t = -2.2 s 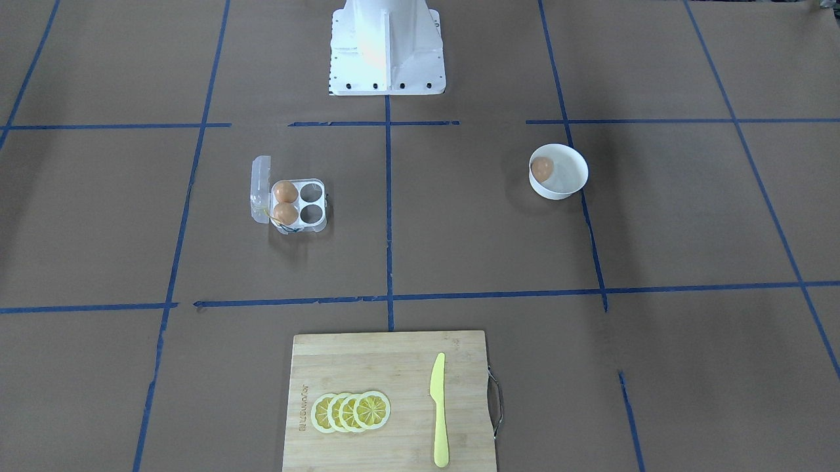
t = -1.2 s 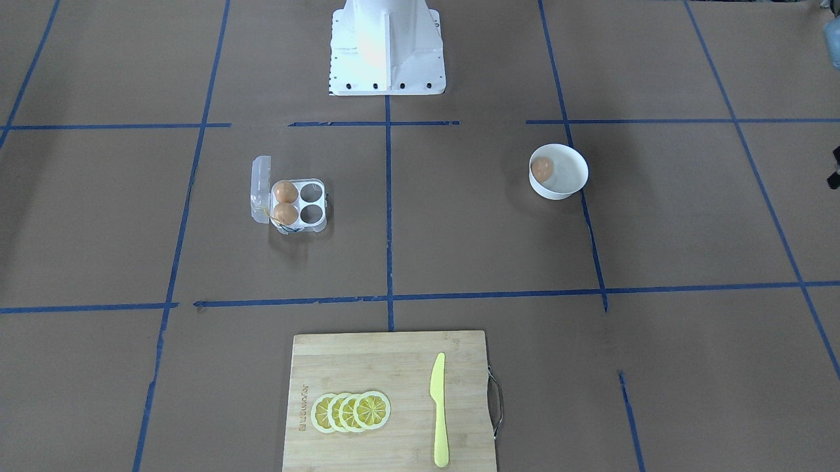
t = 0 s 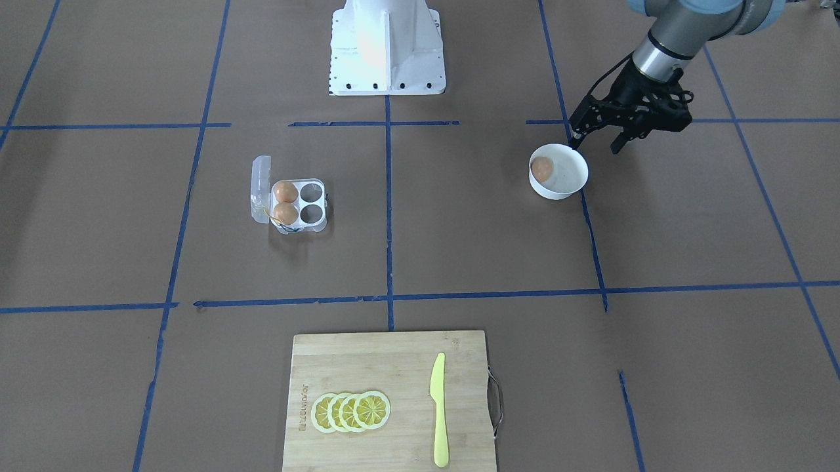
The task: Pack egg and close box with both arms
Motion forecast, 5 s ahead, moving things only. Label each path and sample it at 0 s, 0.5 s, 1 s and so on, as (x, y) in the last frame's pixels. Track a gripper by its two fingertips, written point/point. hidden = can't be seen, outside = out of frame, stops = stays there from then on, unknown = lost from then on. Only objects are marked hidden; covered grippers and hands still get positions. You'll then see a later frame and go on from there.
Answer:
brown egg: (542, 168) (542, 168) (542, 168) (541, 168) (542, 168) (545, 167) (548, 167) (551, 166) (553, 166) (538, 164) (506, 163)
robot's left gripper: (613, 152)/(575, 148) (585, 163)/(552, 162) (573, 168)/(541, 166) (567, 167)/(536, 165) (561, 171)/(530, 170) (560, 172)/(532, 171) (563, 172)/(535, 171) (564, 169)/(537, 169) (563, 169)/(538, 169) stops

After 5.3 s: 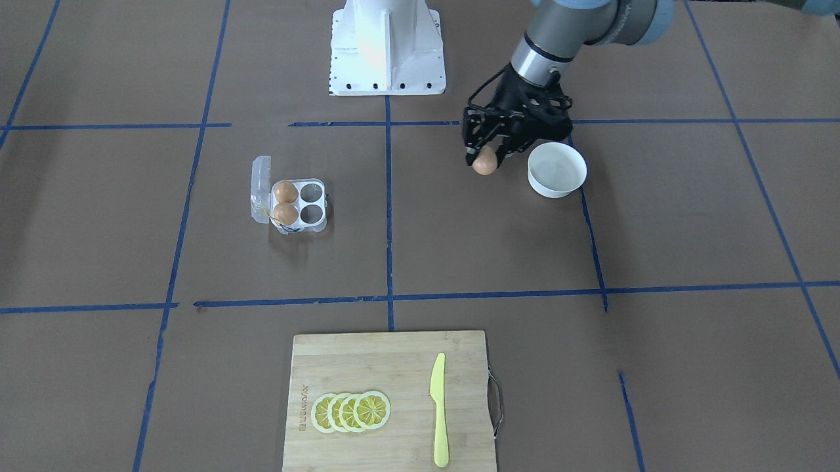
brown egg: (484, 161) (414, 171) (343, 181) (310, 188) stops
robot's left gripper: (492, 166)/(469, 163) (375, 178)/(354, 168) (323, 185)/(302, 175) (316, 194)/(294, 184) (330, 196)/(286, 177) (396, 191)/(349, 177) (512, 193)/(456, 183) (661, 197)/(596, 188) (759, 210)/(687, 198) (799, 217)/(725, 206) (836, 217)/(762, 207)
robot's right gripper: outside outside outside outside outside outside (77, 212)/(49, 213) (170, 201)/(169, 201) (270, 186)/(270, 186) (344, 169)/(343, 169) (352, 174)/(319, 181)

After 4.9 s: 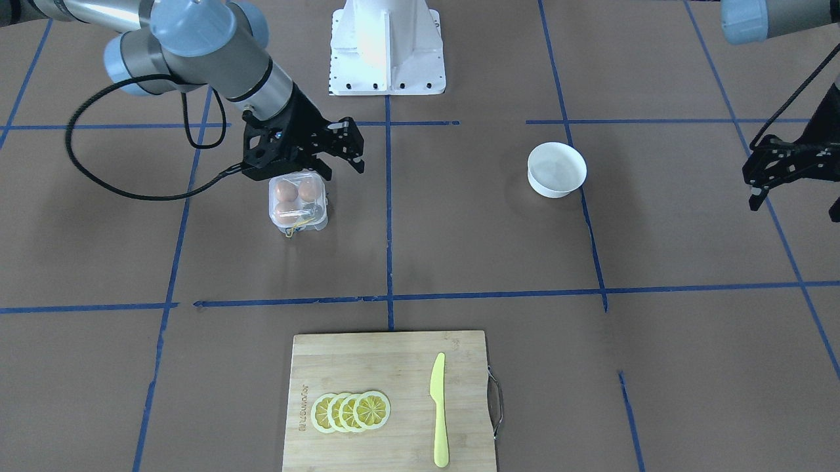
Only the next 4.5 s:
robot's left gripper: (829, 217)/(755, 207) outside/(825, 206) outside outside outside outside outside stops
robot's right gripper: (361, 170)/(332, 176) (228, 201)/(171, 204) (0, 197)/outside outside outside outside outside outside outside outside

